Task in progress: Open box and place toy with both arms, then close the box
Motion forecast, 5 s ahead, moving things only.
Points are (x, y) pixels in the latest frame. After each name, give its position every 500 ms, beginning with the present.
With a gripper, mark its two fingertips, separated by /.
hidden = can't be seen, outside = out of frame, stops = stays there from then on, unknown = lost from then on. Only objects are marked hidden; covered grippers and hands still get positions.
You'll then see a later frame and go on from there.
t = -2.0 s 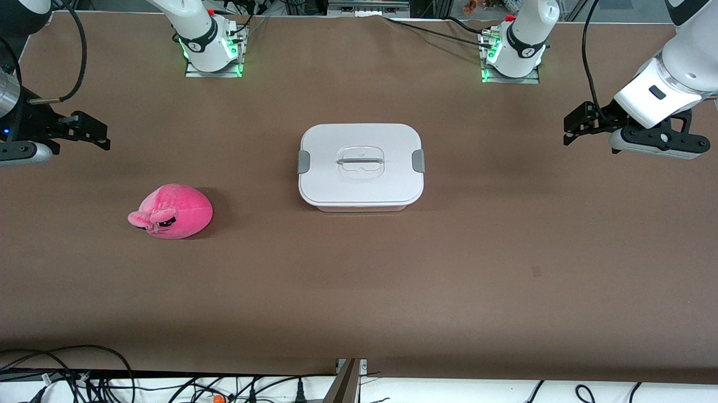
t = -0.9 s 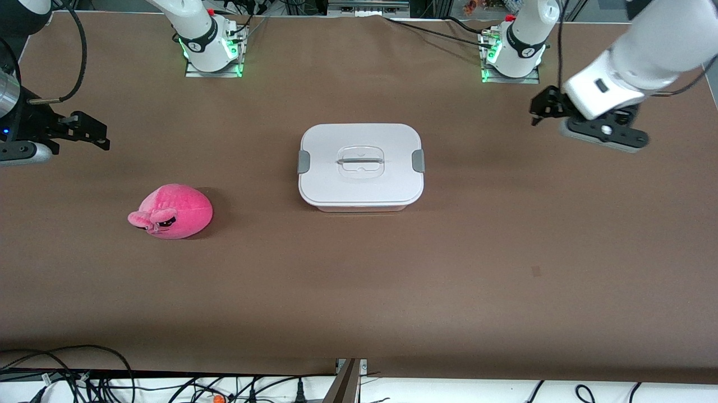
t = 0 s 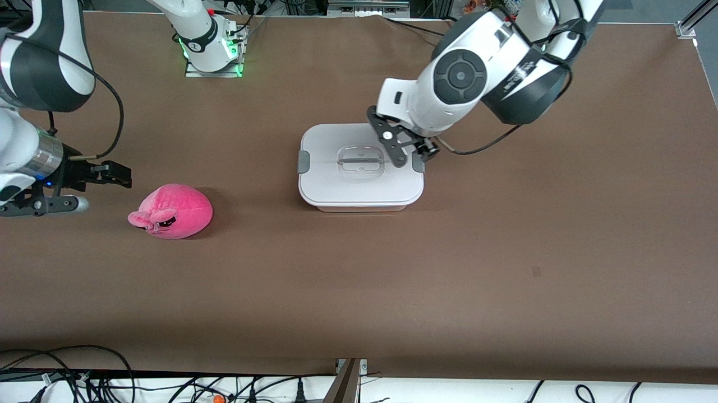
white box lid with handle: (361, 165) (361, 165) (361, 164) (363, 159) (404, 133) (490, 145) (526, 154) stops
pink plush toy: (173, 212) (173, 212) (173, 212) (175, 212) (169, 212) (169, 211) (248, 188) (292, 170) (318, 155) (333, 159) (344, 166)
robot's left gripper: (401, 117)/(421, 150) (362, 136)/(372, 169) (360, 154)/(364, 173) (362, 159)/(362, 161) (387, 125)/(388, 128) (490, 132)/(491, 135) (535, 146)/(535, 149) stops
robot's right gripper: (85, 186)/(127, 183) (116, 199)/(153, 197) (143, 205)/(175, 202) (156, 205)/(173, 203) (155, 207)/(157, 207) (143, 206)/(145, 205) (233, 183)/(235, 182) (296, 152)/(298, 150) (316, 140)/(317, 138) (330, 144)/(331, 142) (341, 165)/(341, 162)

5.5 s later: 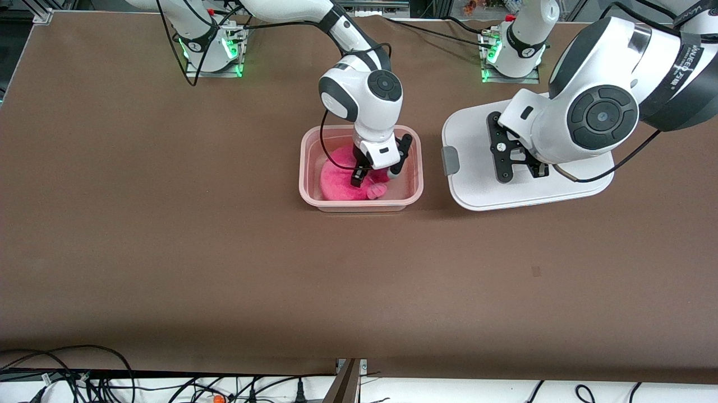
white box lid with handle: (527, 152) (527, 152) (527, 152) (504, 153) (415, 166) (369, 171) (365, 168) stops
robot's left gripper: (531, 145)/(532, 148) (531, 145)/(531, 148) (530, 145)/(531, 148) (517, 145)/(517, 148) (414, 160)/(415, 163) (372, 171)/(372, 173) (368, 169)/(368, 171) (367, 165)/(367, 168) stops
robot's right gripper: (356, 185)/(364, 169) (363, 193)/(381, 170) (250, 207)/(286, 187) (116, 174)/(160, 162) (65, 143)/(108, 137) (71, 141)/(115, 137) (66, 141)/(112, 137) stops

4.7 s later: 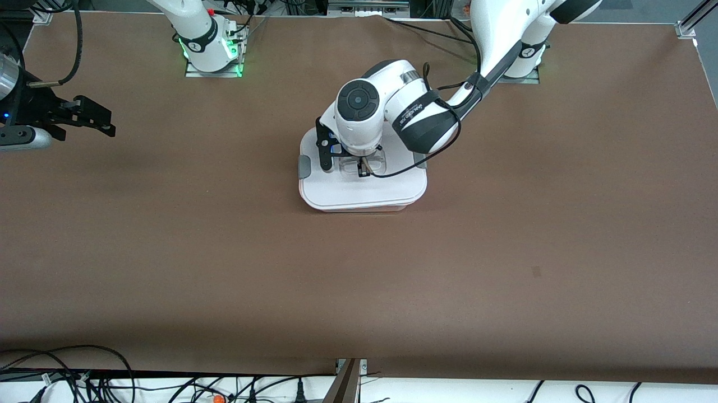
robot's left gripper: (363, 164)/(364, 166) (364, 165)/(364, 167) (361, 164)/(362, 166) (362, 164)/(362, 167) (362, 164)/(362, 166) (364, 164)/(364, 167) (364, 164)/(364, 166) (372, 157)/(373, 172) (387, 136)/(396, 170) (446, 126)/(477, 154) (544, 152)/(591, 168)

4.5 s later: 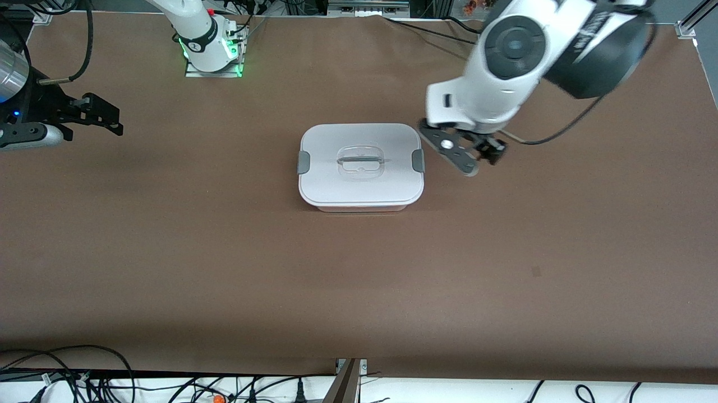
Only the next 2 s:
robot's left gripper: (453, 128)/(486, 156) (555, 153)/(602, 168) (604, 160)/(650, 165) (602, 154)/(648, 158) (580, 129)/(628, 133)

